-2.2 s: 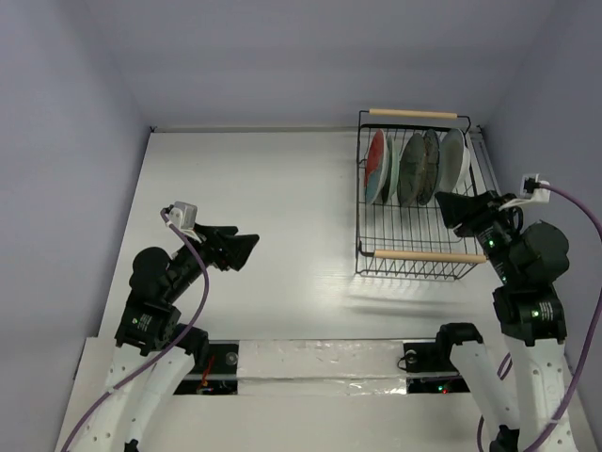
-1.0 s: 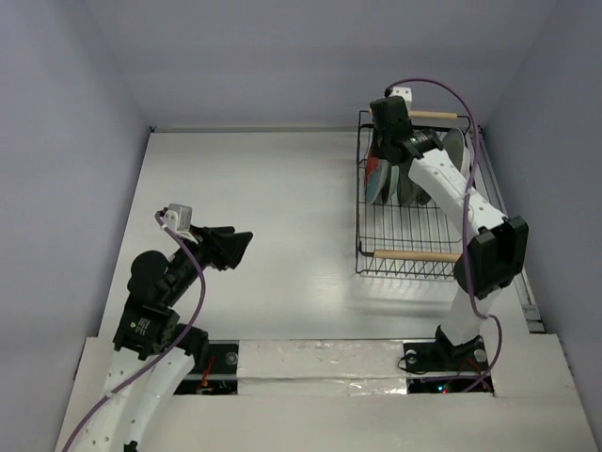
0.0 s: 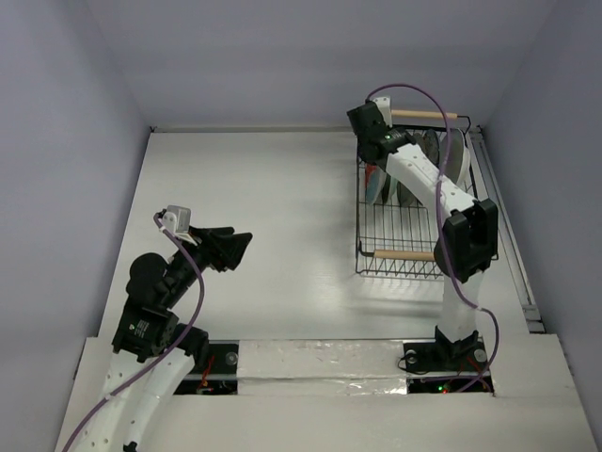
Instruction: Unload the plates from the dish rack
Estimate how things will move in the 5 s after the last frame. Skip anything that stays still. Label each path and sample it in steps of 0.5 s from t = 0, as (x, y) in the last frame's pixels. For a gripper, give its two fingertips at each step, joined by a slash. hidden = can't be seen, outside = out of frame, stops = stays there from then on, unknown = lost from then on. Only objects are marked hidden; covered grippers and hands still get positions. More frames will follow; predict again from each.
red and teal floral plate: (375, 168) (355, 164) (285, 177) (243, 193) (242, 206) (246, 211) stops
mint green plate with flower: (390, 168) (390, 168) (390, 168) (390, 168) (390, 168) (390, 168) hidden (391, 169) (392, 169) (386, 147) (328, 152)
right gripper: (367, 160)/(373, 162) (351, 159)/(357, 161) (297, 170)/(301, 173) (263, 184)/(267, 189) (259, 202)/(269, 207) (289, 190)/(302, 196) (348, 167)/(358, 172) (378, 176)/(390, 180) (381, 171)/(388, 173) (390, 159)/(395, 162) (346, 161)/(351, 165)

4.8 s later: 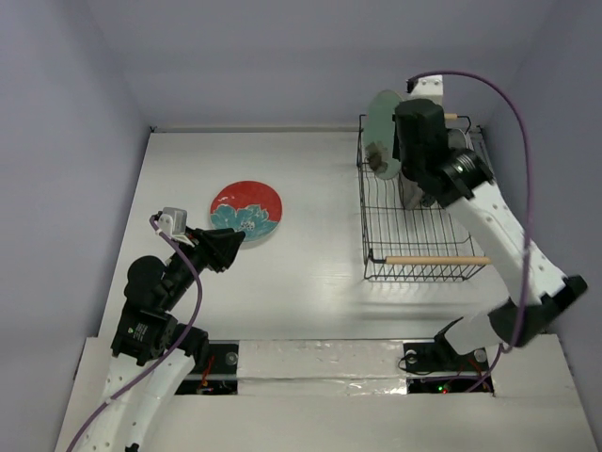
mint green plate with flower: (383, 135) (265, 173) (251, 186) (248, 209) stops
grey reindeer plate: (413, 172) (413, 172) (413, 172) (413, 172) (413, 172) (413, 172) (413, 172) (413, 172) (413, 172) (410, 150) (331, 134)
right gripper: (394, 153)/(399, 156) (291, 171)/(294, 176) (276, 187)/(280, 191) (271, 207)/(277, 212) (266, 211)/(278, 216) (284, 202)/(291, 209) (401, 169)/(414, 175) (405, 181)/(420, 185) (406, 184)/(414, 186) (411, 173)/(417, 175) (350, 151)/(355, 158)

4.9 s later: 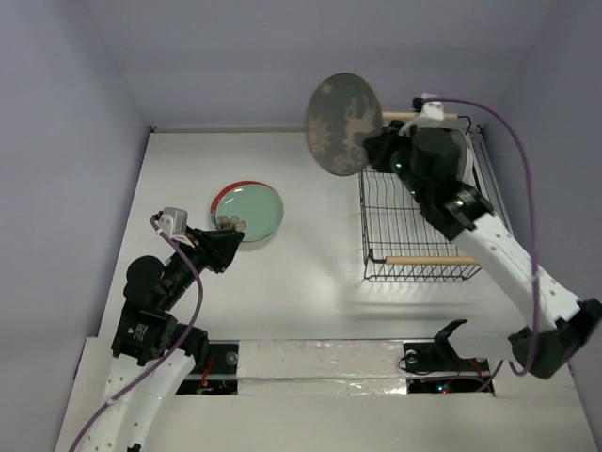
grey reindeer plate: (344, 124) (277, 175) (249, 201) (250, 208) stops
white plate with blue floral border: hidden (430, 169) (430, 169) (430, 169) (430, 169) (430, 169) (429, 169) (427, 169) (413, 147) (310, 149) (258, 197)
right gripper: (363, 143)/(368, 150) (296, 186)/(301, 191) (265, 205)/(275, 211) (262, 213)/(282, 219) (323, 199)/(334, 205) (397, 181)/(411, 186) (415, 175)/(428, 179) (417, 175)/(425, 177) (418, 167)/(424, 171) (335, 155)/(340, 161) (282, 199)/(287, 203)

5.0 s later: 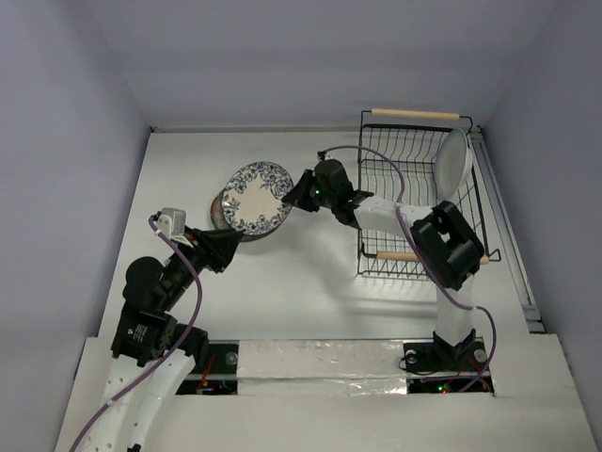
white plate with blue floral border: (258, 198) (249, 204) (247, 208) stops
white deep plate with pale blue rim: (453, 164) (453, 164) (453, 164) (453, 164) (453, 164) (452, 164) (451, 165) (457, 141) (356, 124) (261, 188) (248, 194)
right gripper: (281, 200)/(287, 203) (270, 205)/(279, 210) (267, 207)/(284, 212) (331, 193)/(340, 201) (436, 176)/(449, 182) (438, 174)/(448, 178) (438, 172)/(445, 175) (437, 168)/(444, 171) (375, 147)/(379, 154) (281, 197)/(286, 201) (266, 202)/(274, 207)

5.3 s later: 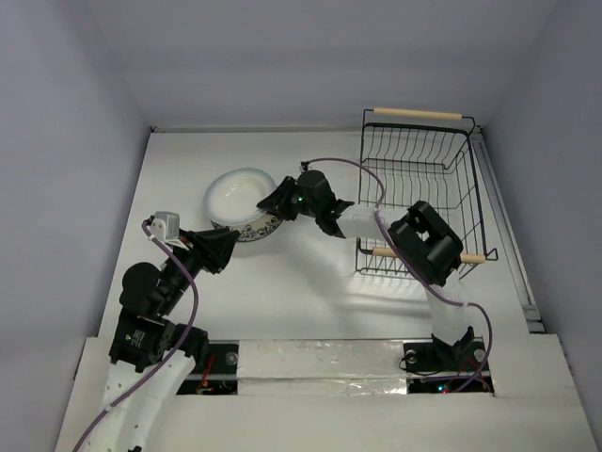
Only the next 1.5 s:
left gripper: (239, 233)/(229, 229) (239, 233)/(229, 229) (244, 234)/(223, 228) (239, 223)/(213, 217)
right gripper: (257, 205)/(267, 211) (262, 215)/(277, 223) (287, 202)/(294, 207) (463, 188)/(466, 193)

